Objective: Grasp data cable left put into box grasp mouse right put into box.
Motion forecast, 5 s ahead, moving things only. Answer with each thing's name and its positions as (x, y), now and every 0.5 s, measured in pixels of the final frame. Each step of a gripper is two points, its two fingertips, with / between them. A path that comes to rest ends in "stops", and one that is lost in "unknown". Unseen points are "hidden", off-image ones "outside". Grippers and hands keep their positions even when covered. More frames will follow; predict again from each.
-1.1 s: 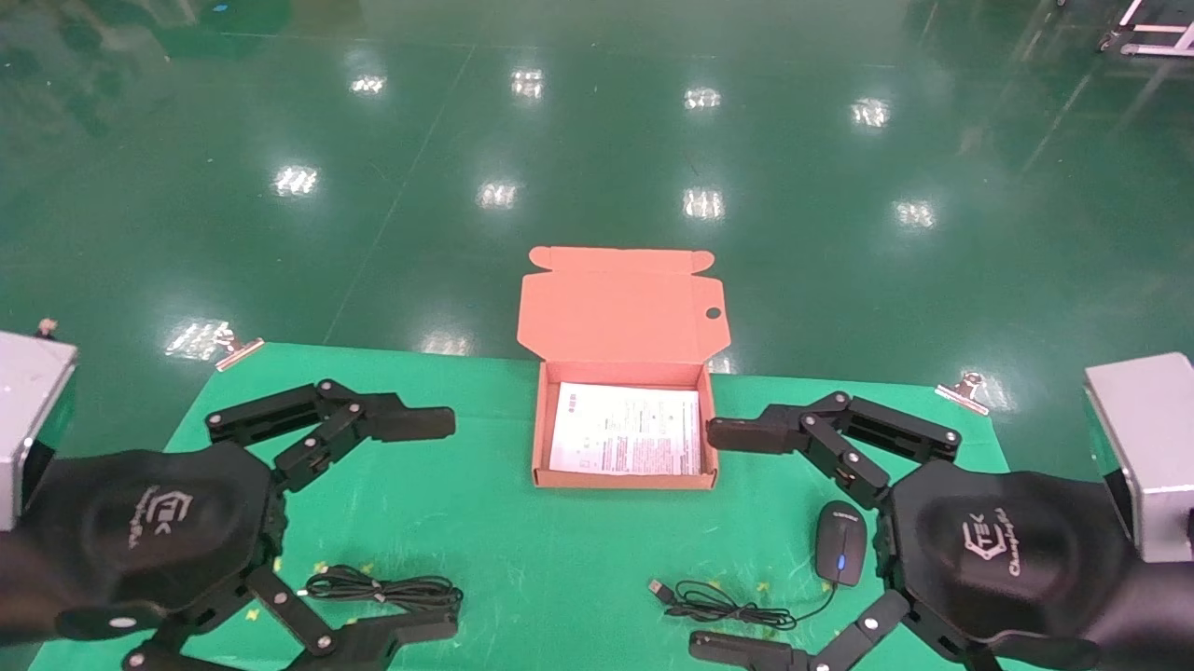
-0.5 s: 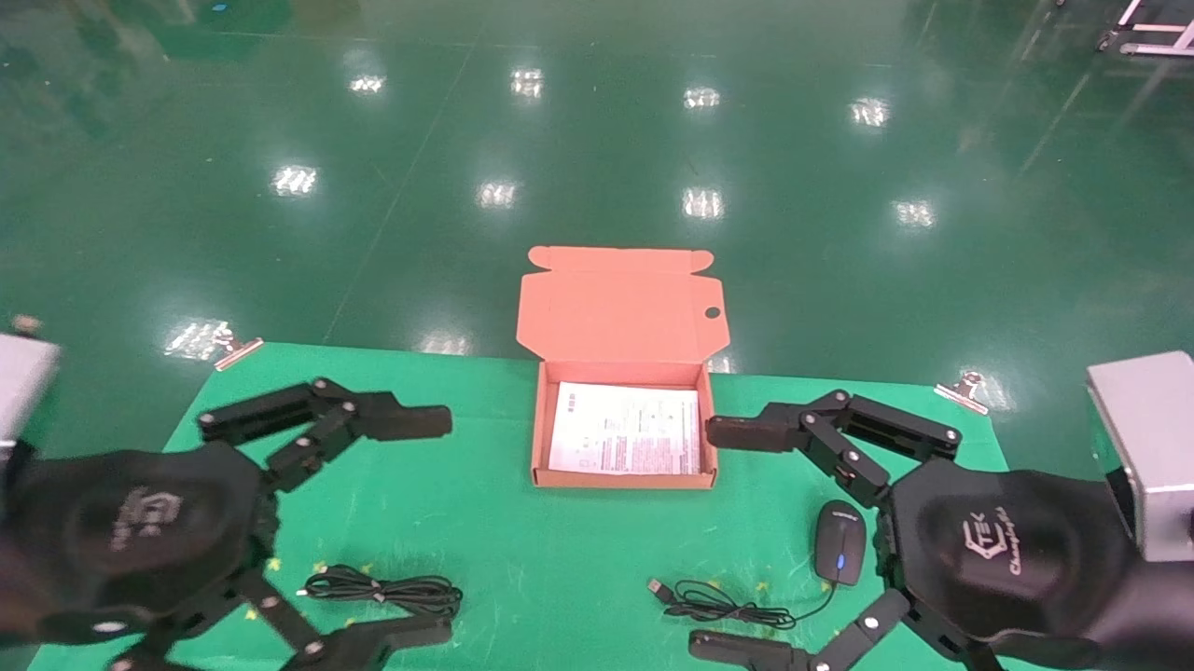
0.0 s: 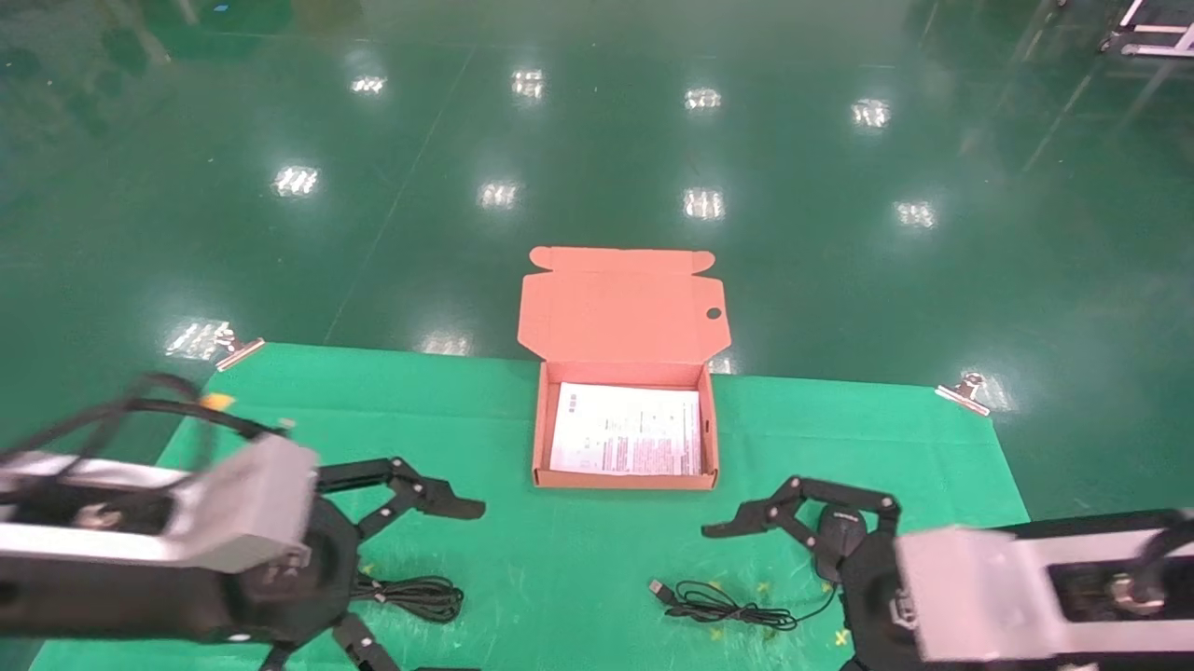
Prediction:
black coiled data cable: (382, 591) (382, 591) (382, 591) (382, 591) (382, 591) (382, 591) (382, 591) (382, 591) (379, 542) (405, 404) (438, 271)
black wired mouse: (840, 542) (840, 542) (840, 542) (840, 542) (840, 542) (840, 542) (840, 542) (840, 542) (836, 521) (777, 394) (675, 290)
robot's left gripper: (466, 669)/(477, 537) outside/(442, 578) (370, 667)/(398, 581) (373, 657)/(384, 578) (375, 644)/(382, 570) (373, 640)/(379, 568) (376, 634)/(381, 576) (380, 621)/(383, 591) (378, 571)/(379, 561) (403, 418)/(403, 409) (438, 287)/(437, 277)
robot's right gripper: outside/(719, 570) outside/(772, 610) outside/(795, 604) outside/(782, 589) (782, 663)/(764, 584) (779, 658)/(762, 582) (775, 650)/(761, 589) (768, 634)/(762, 604) (778, 563)/(777, 555) (771, 347)/(772, 342) (660, 194)/(661, 188)

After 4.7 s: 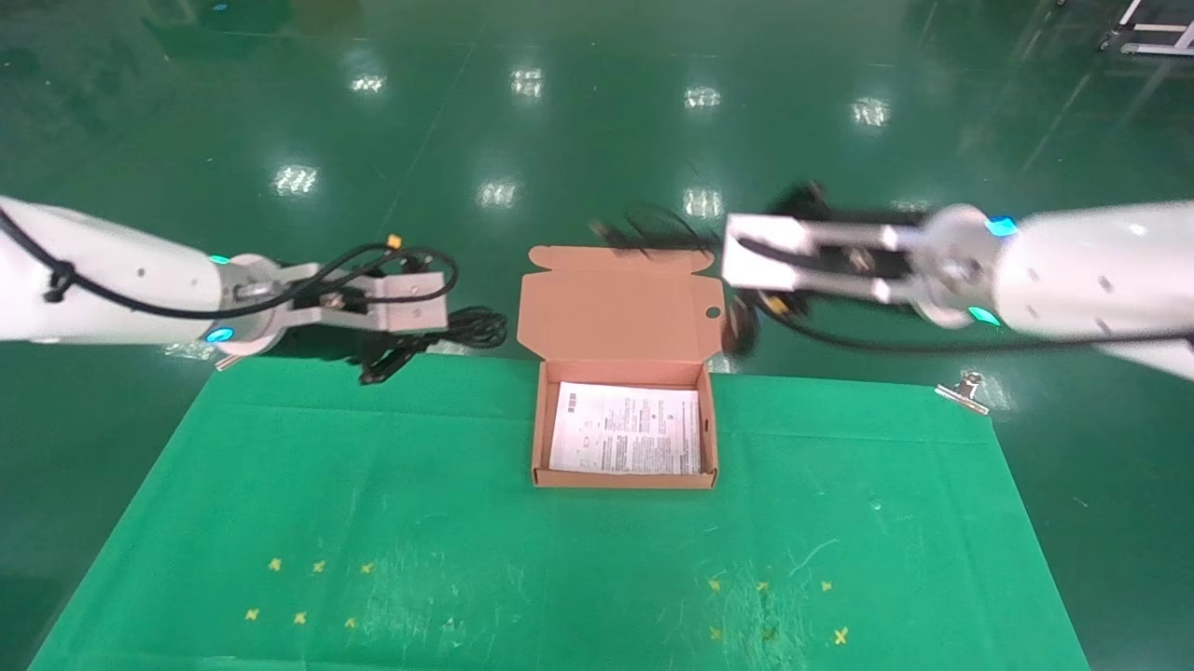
black coiled data cable: (424, 334) (448, 229) (424, 259) (386, 285) (386, 285) (386, 285) (422, 309) (526, 362) (619, 408) stops
black wired mouse: (739, 319) (632, 270) (668, 283) (614, 373) (582, 434) (608, 453) stops
robot's left gripper: (422, 356)/(421, 346) (440, 261)/(439, 250) (414, 276)/(413, 266) (379, 303)/(378, 294) (376, 305)/(375, 296) (377, 306)/(375, 296) (426, 333)/(425, 323) (535, 390)/(535, 381) (598, 419)/(599, 410) (609, 419)/(610, 408) (606, 348)/(605, 321)
robot's right gripper: (725, 270)/(725, 264) (638, 173)/(638, 167) (618, 223)/(619, 217) (578, 310)/(578, 305) (563, 364)/(564, 359) (619, 403)/(620, 398) (634, 409)/(636, 401) (697, 381)/(706, 354) (757, 381)/(778, 326) (768, 389)/(794, 322) (782, 339)/(809, 267)

